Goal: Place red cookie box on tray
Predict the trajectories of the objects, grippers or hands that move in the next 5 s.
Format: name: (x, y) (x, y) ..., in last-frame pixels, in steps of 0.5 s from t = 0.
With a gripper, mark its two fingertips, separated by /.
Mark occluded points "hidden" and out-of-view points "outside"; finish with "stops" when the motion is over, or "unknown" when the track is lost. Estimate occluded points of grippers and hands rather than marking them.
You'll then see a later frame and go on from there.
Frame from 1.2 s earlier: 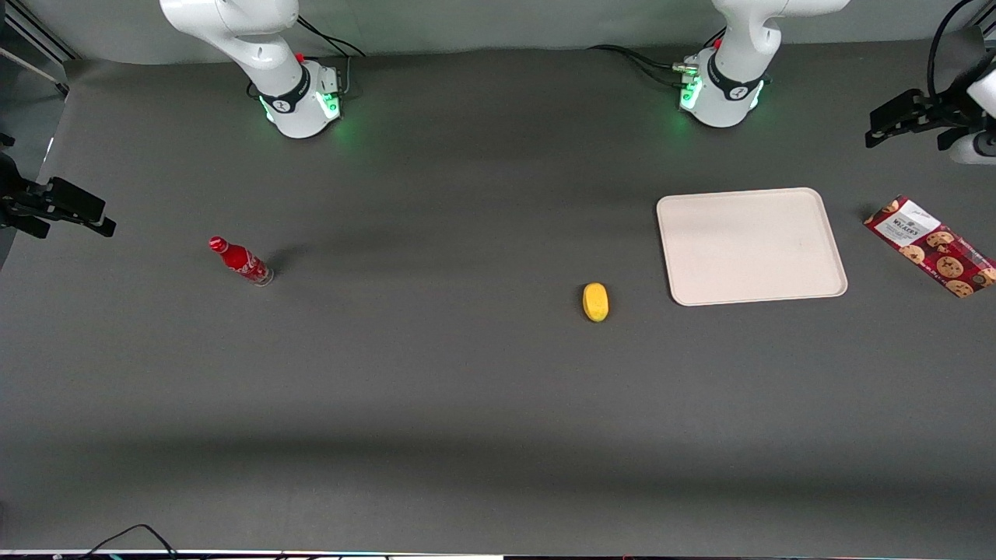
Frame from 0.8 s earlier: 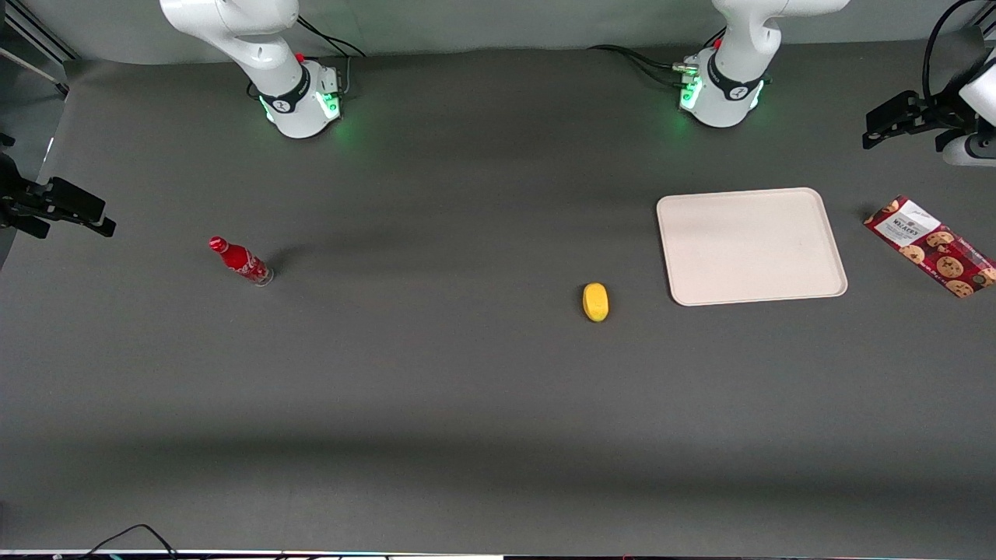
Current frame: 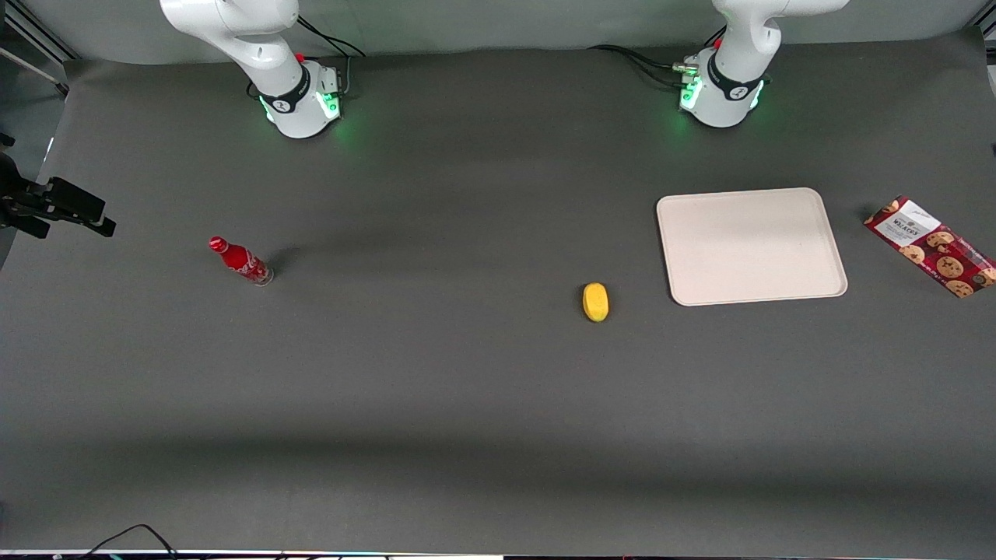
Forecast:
red cookie box: (932, 247) (932, 247) (933, 247) (953, 247) (972, 246) (961, 228) (939, 203) (917, 178) (856, 203) (836, 220) (829, 224)
right gripper: outside outside (953, 263)/(950, 254) (965, 270)/(963, 260) (977, 277)/(975, 266) (964, 259)/(963, 248) (941, 232)/(940, 220) (917, 205)/(917, 192) (851, 225)/(851, 213) (828, 239)/(827, 229) (831, 237)/(832, 225)

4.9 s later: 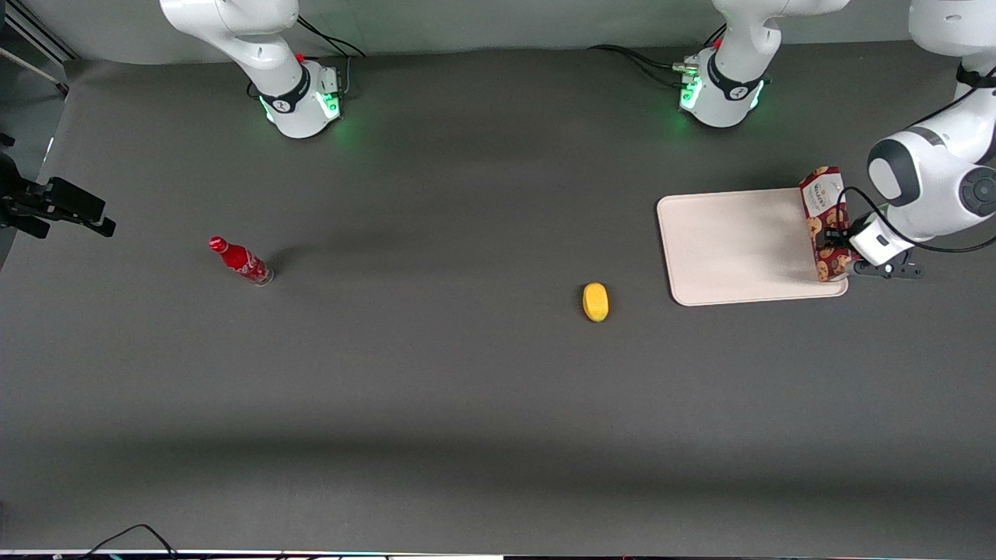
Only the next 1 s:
right gripper: (822, 244)/(822, 233) (866, 210)/(872, 193) (907, 179)/(920, 156)

